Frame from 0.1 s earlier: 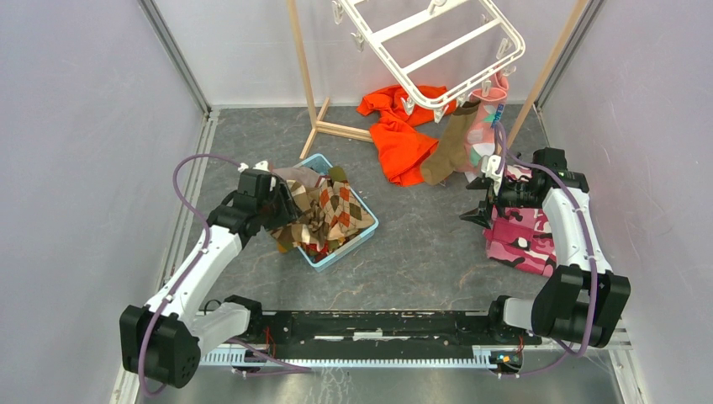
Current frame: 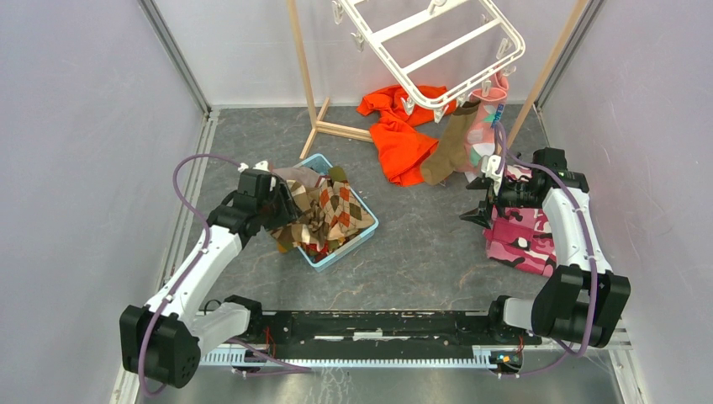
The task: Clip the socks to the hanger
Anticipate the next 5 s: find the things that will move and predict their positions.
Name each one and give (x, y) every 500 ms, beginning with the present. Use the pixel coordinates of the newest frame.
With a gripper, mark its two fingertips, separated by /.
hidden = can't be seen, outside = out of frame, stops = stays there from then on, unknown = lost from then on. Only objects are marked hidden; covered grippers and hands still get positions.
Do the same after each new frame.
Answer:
robot's left gripper: (287, 219)/(301, 214) (326, 230)/(328, 230) (358, 207)/(359, 206) (330, 203)/(351, 202) (281, 198)/(310, 193) (311, 218)/(311, 217) (323, 177)/(323, 177) (321, 182)/(324, 182) (297, 212)/(316, 208) (302, 193)/(322, 194) (322, 201)/(340, 214)

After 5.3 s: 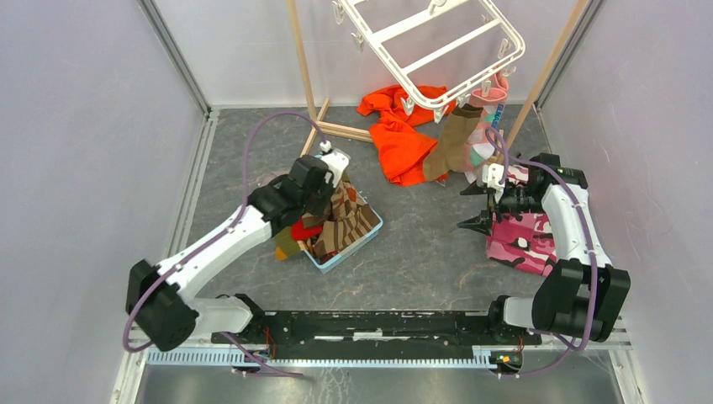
plain brown sock: (320, 205) (319, 204) (318, 204) (317, 203) (316, 202) (315, 201) (314, 200) (313, 199) (311, 195) (319, 184) (326, 179)
robot's left gripper: (321, 197)/(323, 198) (300, 168)/(309, 170) (323, 195)/(343, 208) (319, 193)/(319, 193) (299, 161)/(299, 161) (293, 164)/(293, 164) (285, 186)/(297, 185) (295, 188)/(314, 188) (308, 203)/(310, 203) (308, 171)/(308, 171) (351, 161)/(351, 161)
robot's right gripper: (458, 223)/(460, 193) (458, 223)/(460, 194) (458, 223)/(460, 194) (458, 223)/(460, 194) (458, 223)/(460, 194) (458, 223)/(460, 194) (458, 223)/(460, 194) (458, 223)/(460, 194) (458, 223)/(460, 194) (457, 223)/(460, 193) (444, 229)/(440, 192)

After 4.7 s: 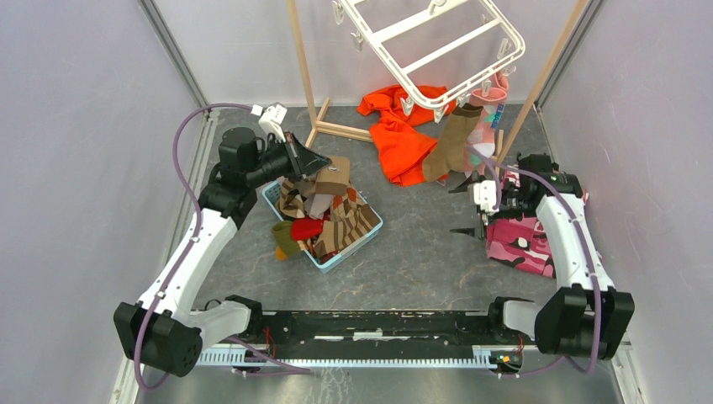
plain brown sock: (324, 179) (328, 179) (331, 180) (335, 181) (338, 181) (342, 182) (346, 183) (349, 183) (353, 184) (356, 185) (360, 185)
robot's left gripper: (330, 161)/(330, 161) (372, 161)/(372, 161) (398, 171)/(398, 171) (406, 180)/(406, 180) (396, 190)/(397, 186) (350, 196)/(363, 222) (386, 212)/(393, 246) (409, 209)/(416, 238) (412, 210)/(418, 233) (415, 220)/(415, 220) (413, 205)/(413, 205)
robot's right gripper: (450, 229)/(449, 192) (433, 211)/(428, 172) (420, 188)/(422, 148) (416, 190)/(416, 163) (411, 196)/(411, 196) (427, 211)/(427, 211) (430, 212)/(430, 212) (428, 214)/(428, 214) (426, 215)/(426, 215) (426, 215)/(426, 215) (433, 220)/(433, 194)

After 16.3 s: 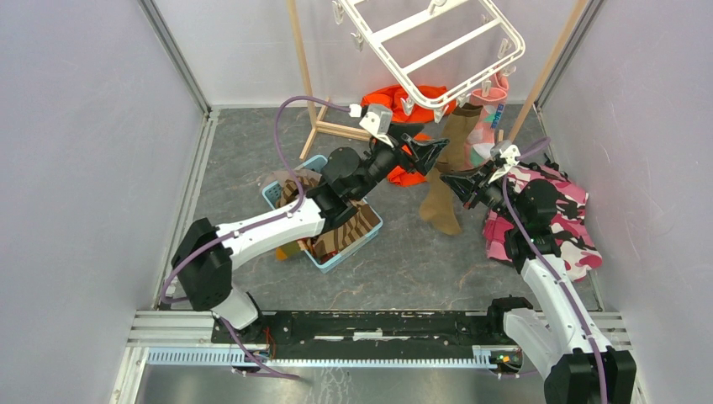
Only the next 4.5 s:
robot's left gripper: (425, 124)/(448, 138) (431, 118)/(454, 129) (439, 106)/(458, 115) (445, 99)/(455, 103) (447, 99)/(456, 104) (441, 101)/(461, 109) (443, 100)/(460, 107) (452, 103)/(456, 105) stops

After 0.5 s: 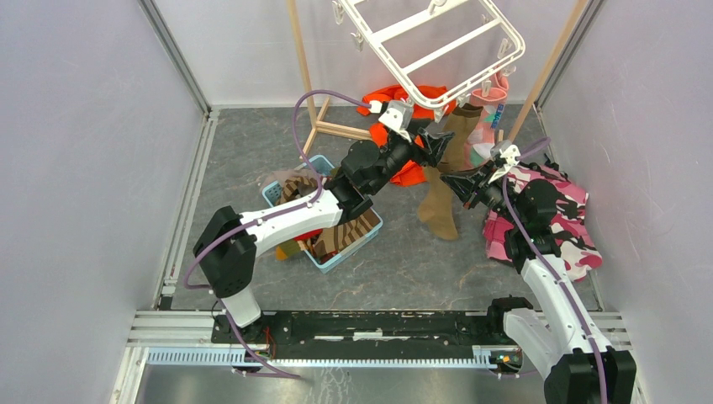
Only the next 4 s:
plain brown sock: (438, 204) (439, 202) (440, 201) (439, 203) (439, 202) (439, 202) (439, 202) (443, 194) (434, 190)
robot's left gripper: (432, 120)/(453, 132) (438, 108)/(458, 117) (444, 100)/(455, 104) (447, 99)/(456, 103) (441, 100)/(461, 109) (443, 101)/(460, 108) (452, 103)/(455, 105) stops

